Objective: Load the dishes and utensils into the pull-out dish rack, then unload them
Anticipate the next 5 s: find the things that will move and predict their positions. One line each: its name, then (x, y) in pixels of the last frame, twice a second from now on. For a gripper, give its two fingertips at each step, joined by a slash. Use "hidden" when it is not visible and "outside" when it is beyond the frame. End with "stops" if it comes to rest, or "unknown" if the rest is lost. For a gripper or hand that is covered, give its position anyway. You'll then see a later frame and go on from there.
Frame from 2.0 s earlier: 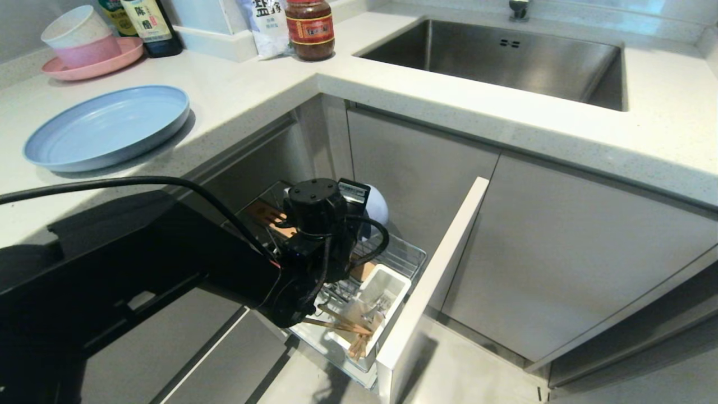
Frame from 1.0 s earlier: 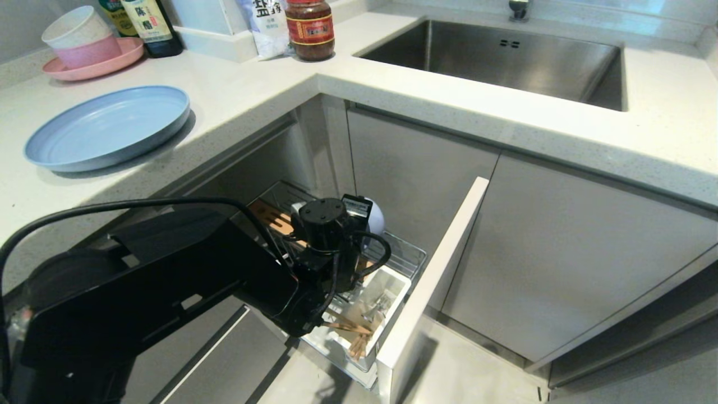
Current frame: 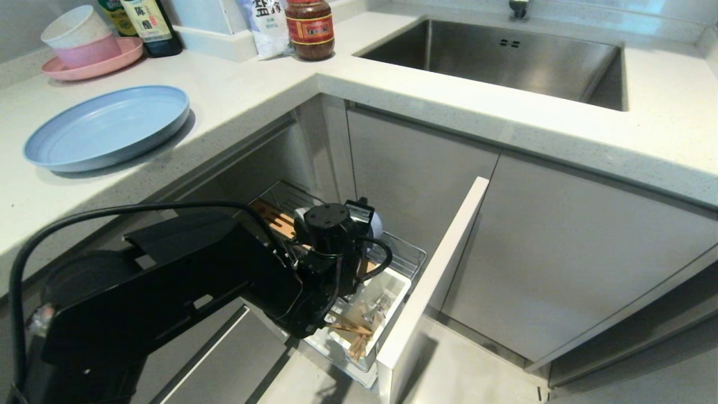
robot's left gripper: (365, 216)/(369, 205) (359, 225)/(371, 196) (355, 236)/(371, 201) (348, 246)/(368, 209) (343, 248)/(366, 209) (338, 250)/(365, 211) (333, 214)/(349, 192) (310, 131)/(311, 130) (230, 108)/(231, 107) (121, 92)/(123, 91) (93, 86)/(153, 76)

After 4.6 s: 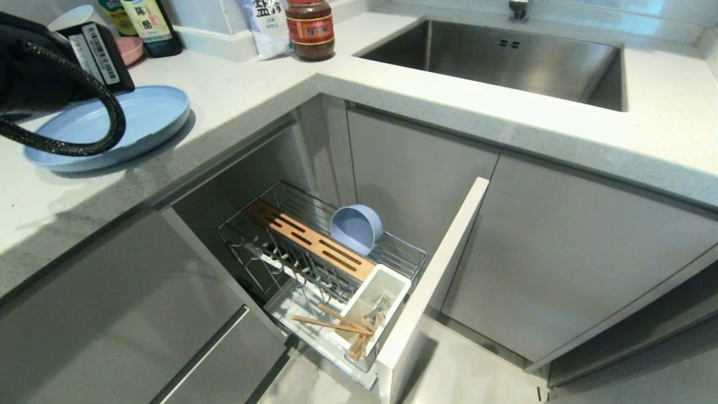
large blue plate: (108, 128) (108, 128) (108, 128) (105, 129) (98, 134) (90, 138) (66, 136) (55, 121) (87, 84) (137, 66) (251, 119)
robot's left gripper: (114, 89)/(129, 87) (96, 91)/(161, 81) (125, 117)/(200, 108) (136, 126)/(213, 118) (145, 128)/(213, 121) (176, 125)/(185, 124) (151, 105)/(157, 104) (81, 57)/(86, 55) outside outside (255, 19)/(257, 15)

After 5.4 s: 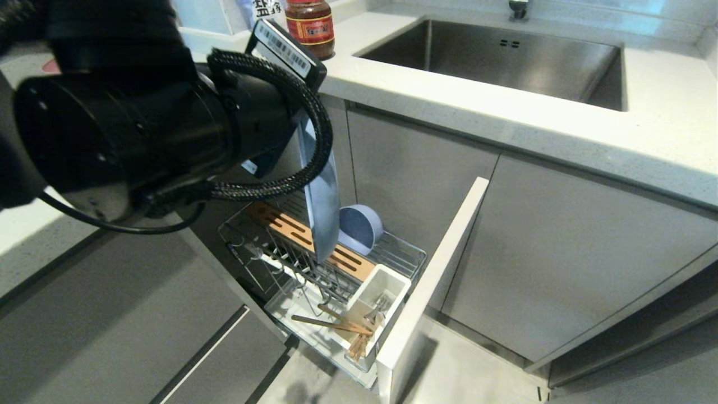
large blue plate: (316, 175) (329, 200) (335, 228) (322, 236) (317, 241) (314, 249) (312, 247) (309, 233) (314, 239) (315, 247) (314, 254)
robot's left gripper: (316, 103)/(318, 100) (322, 135)/(324, 133) (322, 173)/(323, 171) (303, 184)/(304, 181) (294, 189)/(296, 187) (298, 199)/(299, 196) (294, 194)/(295, 192) (290, 179)/(291, 176) (297, 189)/(298, 186) (297, 201)/(298, 199) (299, 214)/(299, 212)

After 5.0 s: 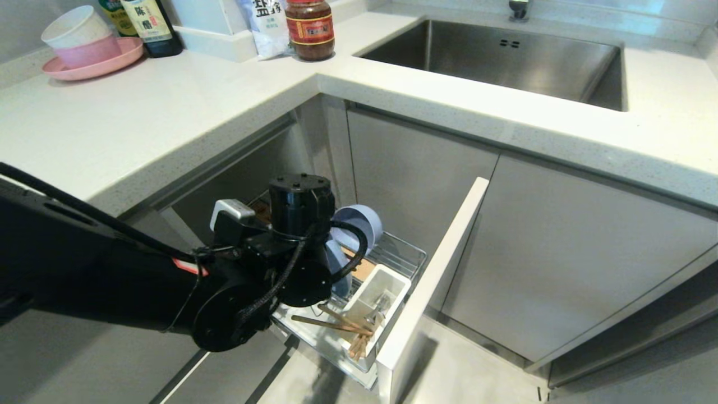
robot's left gripper: (299, 214)/(299, 212) (301, 222)/(302, 220) (297, 232)/(306, 215) (293, 243)/(314, 206) (282, 240)/(313, 193) (268, 177)/(270, 175) (169, 97)/(170, 95) outside outside outside outside

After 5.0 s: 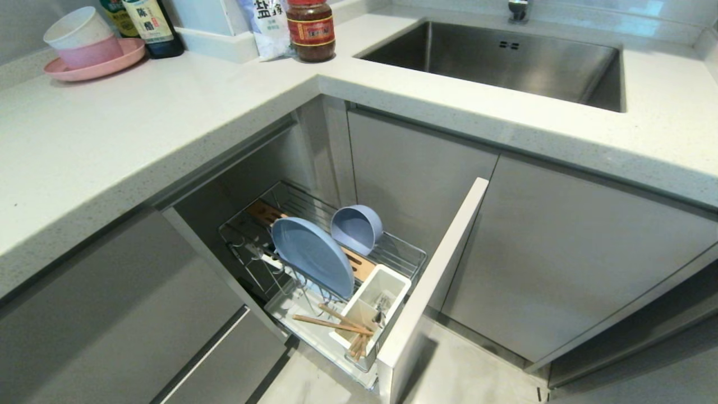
robot's left gripper: outside outside outside outside outside outside outside outside outside outside (160, 151)/(161, 150)

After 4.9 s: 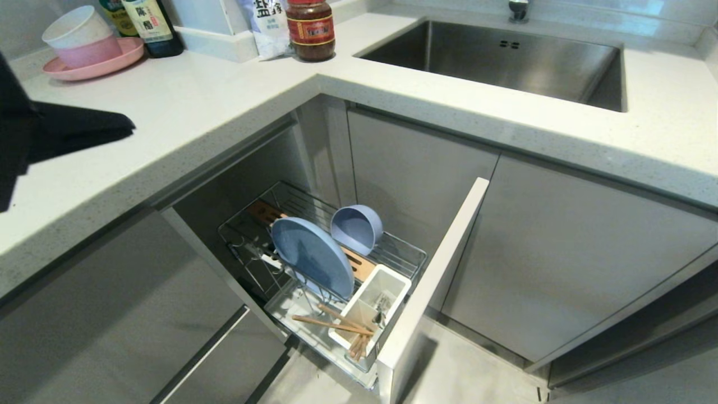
large blue plate: (313, 258) (313, 258) (313, 258) (313, 258) (313, 258) (313, 258) (313, 258) (306, 255) (300, 250) (290, 239) (279, 213)
robot's left gripper: (135, 133)/(136, 132) (253, 227)/(254, 227) (294, 260)/(295, 259) (285, 268)/(320, 249) (280, 264)/(327, 235) (292, 263)/(340, 233) (291, 266)/(341, 235) (305, 256)/(327, 242) (314, 248)/(318, 245) (310, 231)/(315, 227) (301, 203)/(305, 201)

